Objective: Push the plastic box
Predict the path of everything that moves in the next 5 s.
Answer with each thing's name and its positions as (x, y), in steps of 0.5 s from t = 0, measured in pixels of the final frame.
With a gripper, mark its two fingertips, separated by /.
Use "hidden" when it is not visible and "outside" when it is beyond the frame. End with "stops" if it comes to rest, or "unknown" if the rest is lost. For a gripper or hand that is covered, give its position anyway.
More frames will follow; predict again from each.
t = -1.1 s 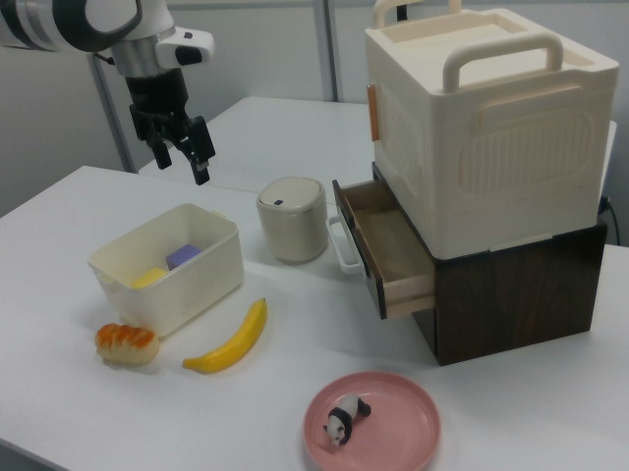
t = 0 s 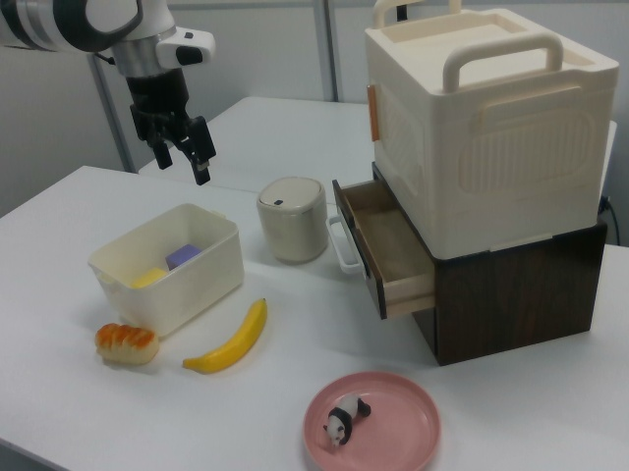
yellow block: (150, 284) (150, 284) (150, 284) (150, 284) (150, 284) (150, 284) (150, 284) (150, 284) (150, 284) (149, 282) (143, 273)
gripper: (203, 182)/(169, 168) (203, 182)/(169, 168) (204, 183)/(170, 169) (208, 180)/(173, 166) (216, 191)/(164, 191) (222, 224)/(168, 238) (229, 236)/(181, 254) (233, 257)/(191, 279) (233, 262)/(193, 284) (226, 261)/(186, 284) (215, 250)/(176, 274)

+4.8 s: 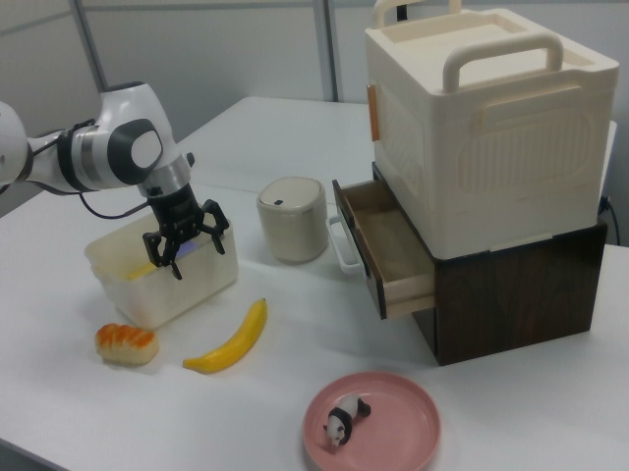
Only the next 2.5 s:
cream plastic box: (164, 263) (157, 254) (154, 250) stops
purple block: (181, 256) (174, 246) (171, 242) stops
yellow block: (145, 277) (138, 266) (135, 261) stops
gripper: (220, 254)/(181, 278) (206, 235)/(168, 259) (202, 223)/(166, 248) (236, 181)/(192, 207) (236, 165)/(180, 180) (213, 173)/(169, 165)

